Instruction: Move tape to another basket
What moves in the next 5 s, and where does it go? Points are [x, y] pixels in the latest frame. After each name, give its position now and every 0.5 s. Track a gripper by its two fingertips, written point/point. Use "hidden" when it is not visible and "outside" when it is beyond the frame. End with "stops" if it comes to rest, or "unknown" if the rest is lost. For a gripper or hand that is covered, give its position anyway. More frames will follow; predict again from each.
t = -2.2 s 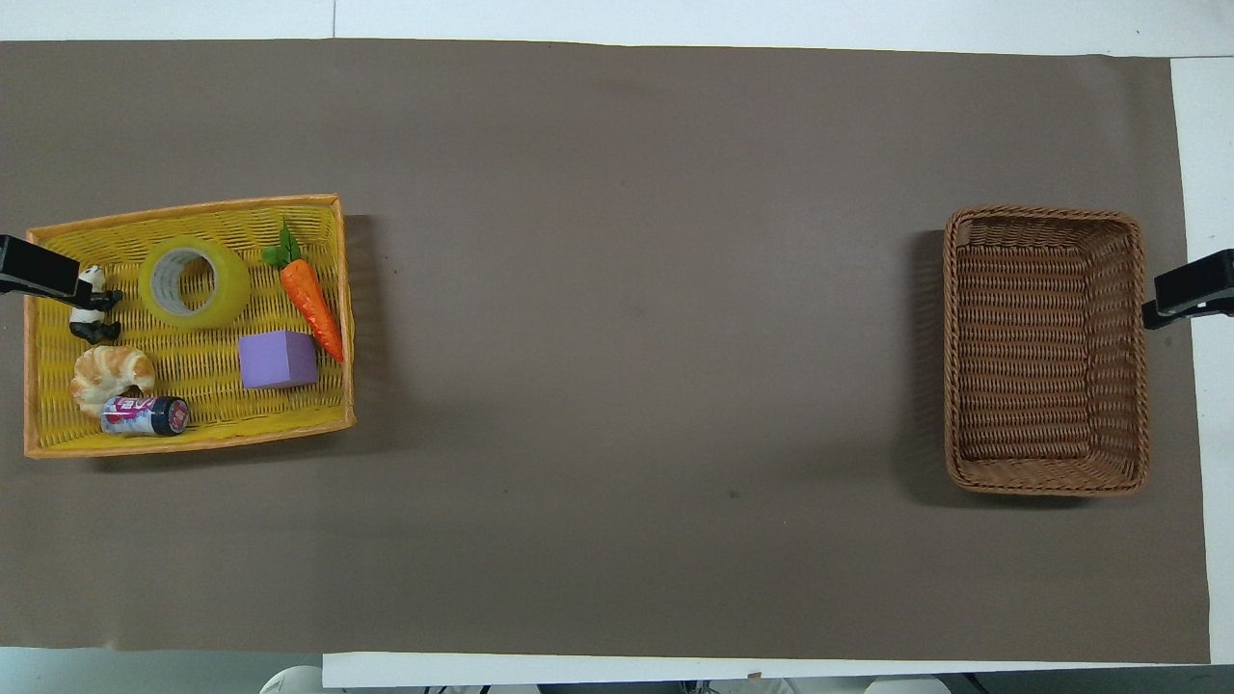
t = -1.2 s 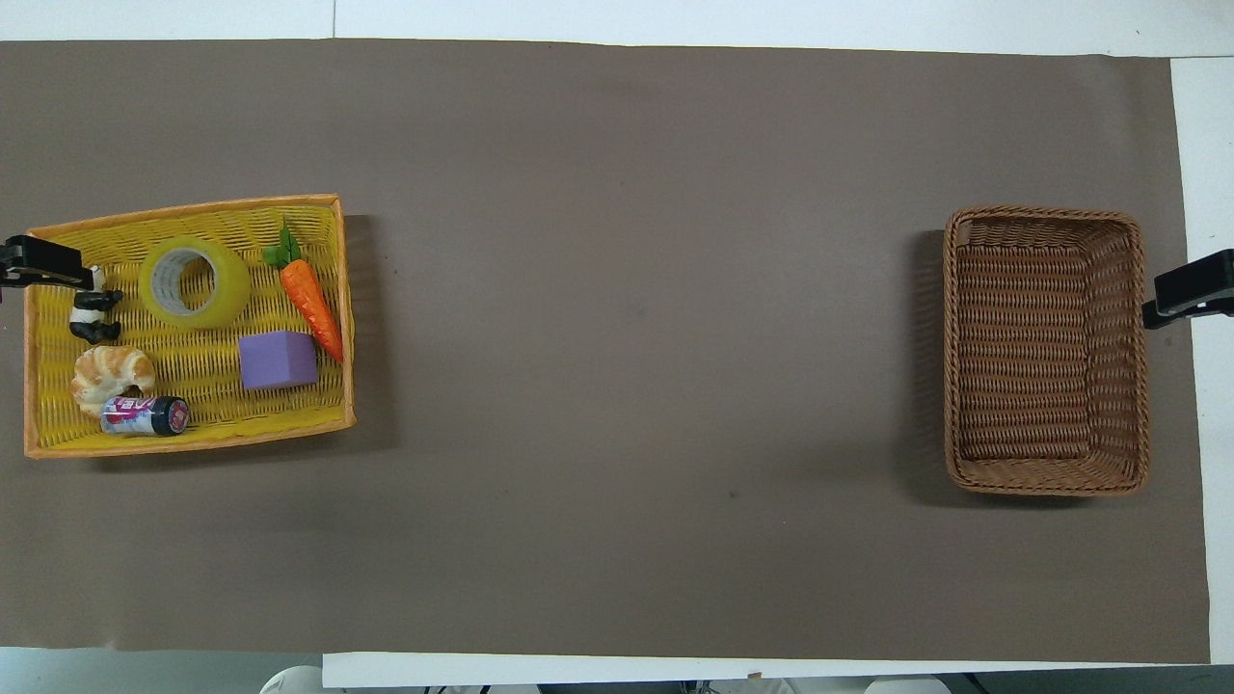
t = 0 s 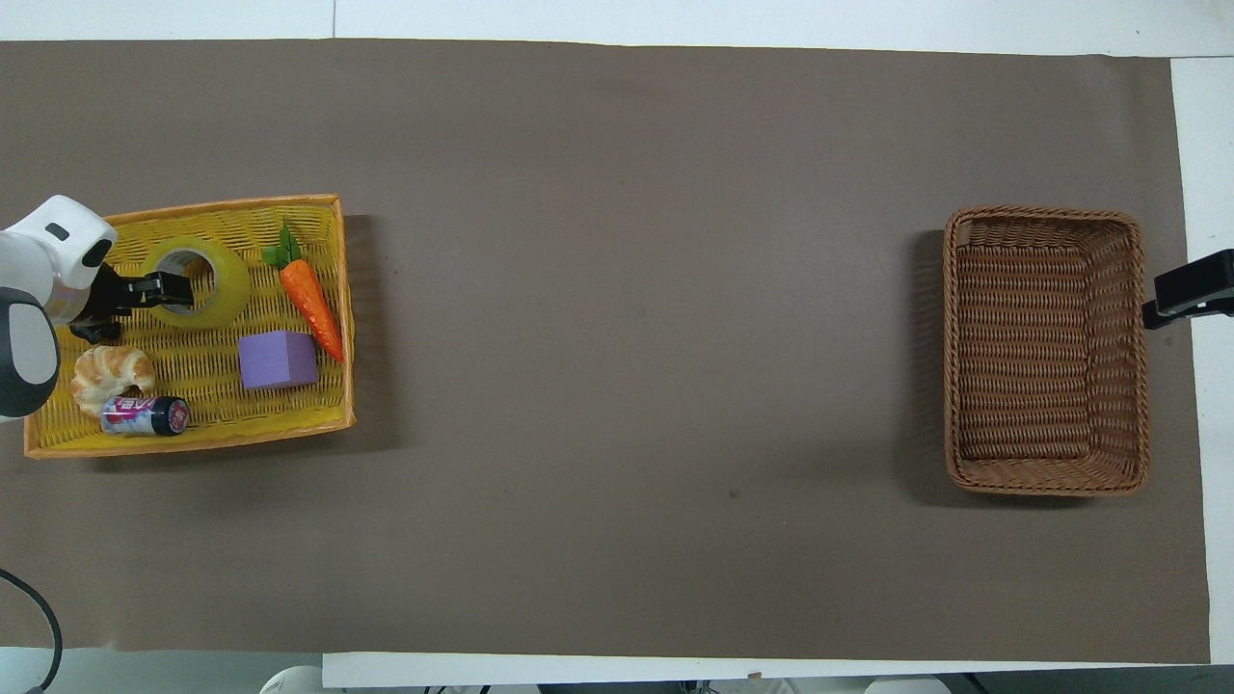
yellow tape roll: [195, 283] [190, 286] [167, 254] [328, 249] [550, 272] [591, 285] [581, 280] [565, 285] [553, 288] stops
robot's left gripper: [183, 296]/[124, 306] [175, 298]/[158, 301] [141, 270]/[124, 272] [298, 213]/[280, 219] [558, 301]/[538, 306] [558, 300]/[539, 306] [554, 298]/[534, 305] [547, 296]/[528, 302] [518, 302]/[499, 308] stops
robot's right gripper: outside/[1152, 317] outside/[1152, 317] outside/[1152, 317] outside/[1152, 317] outside/[1153, 318] [1141, 303]/[1074, 288] [868, 209]/[849, 164] [679, 209]/[650, 163] [638, 241]/[603, 200] [632, 250]/[597, 210] [612, 265]/[573, 229]

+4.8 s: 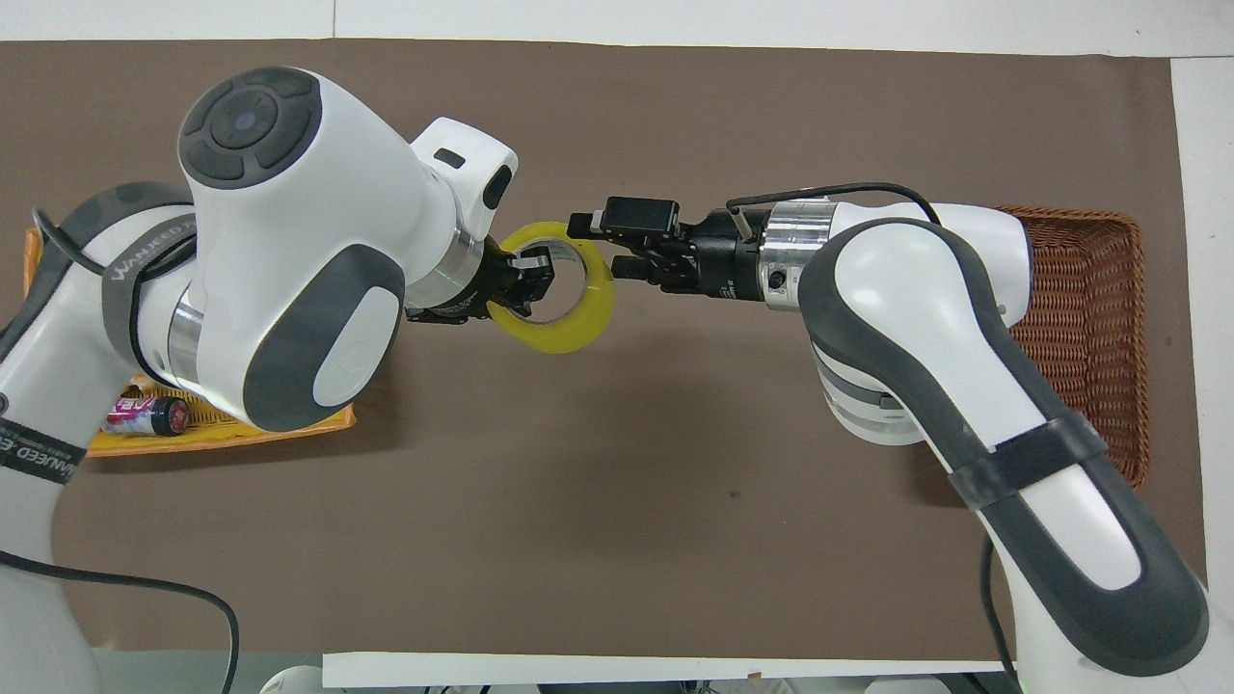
yellow tape roll: [550, 287] [550, 287] [551, 291] [553, 298] [581, 295] [724, 297] [984, 311] [1042, 343] [1033, 359] stops
robot's left gripper: [521, 305]/[501, 311] [521, 305]/[502, 311] [523, 308]/[503, 314] [533, 298]/[492, 311] [396, 242]/[306, 280] [101, 224]/[9, 253] [30, 232]/outside [42, 237]/outside [77, 247]/outside [72, 247]/outside [91, 261]/outside
robot's right gripper: [612, 264]/[573, 227] [607, 269]/[572, 236] [586, 275]/[561, 256] [588, 283]/[564, 263] [613, 279]/[589, 262] [734, 270]/[713, 257] [1002, 284]/[992, 273] [1063, 324]/[1056, 321] [1049, 336]/[1039, 335] [1049, 344]/[1035, 345] [1085, 335]/[1056, 342]

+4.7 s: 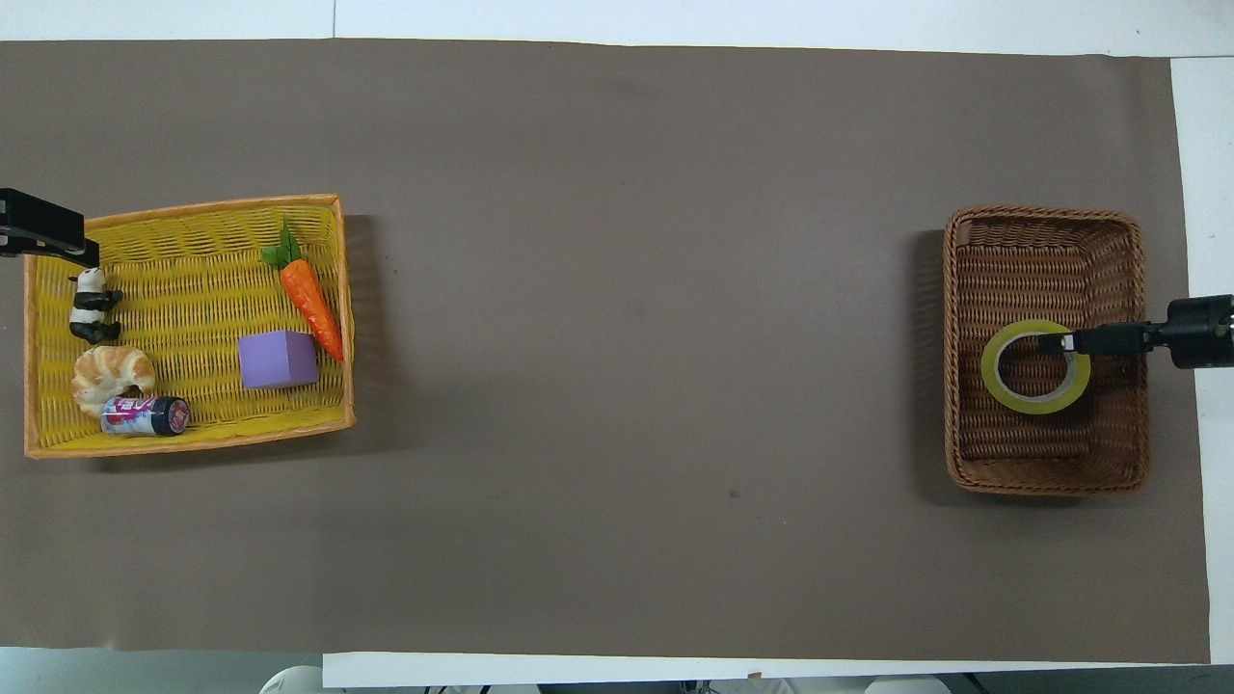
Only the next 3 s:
robot's right gripper: [1055, 341]/[1037, 343] [1117, 316]/[1079, 332] [1216, 282]/[1150, 303] outside/[1193, 341] outside/[1182, 328] outside/[1189, 323] unknown

